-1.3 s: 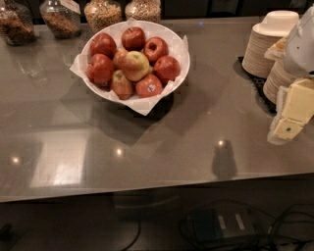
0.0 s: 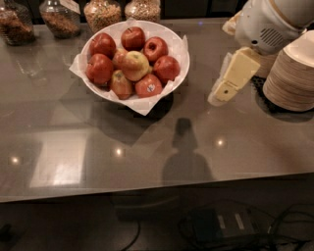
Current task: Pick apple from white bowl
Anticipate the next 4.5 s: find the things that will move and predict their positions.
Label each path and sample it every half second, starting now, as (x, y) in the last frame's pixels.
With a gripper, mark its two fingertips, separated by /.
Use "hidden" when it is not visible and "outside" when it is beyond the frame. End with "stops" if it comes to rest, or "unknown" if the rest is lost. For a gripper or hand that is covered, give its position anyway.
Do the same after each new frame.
robot gripper: (214, 102)/(225, 29) (199, 94)/(213, 26) (183, 85)/(201, 23) (167, 80)/(187, 21) (150, 79)/(170, 22) (138, 78)/(156, 32) (124, 79)/(136, 46) (127, 81)/(138, 49) (129, 80)/(137, 55) (129, 77)/(138, 53)

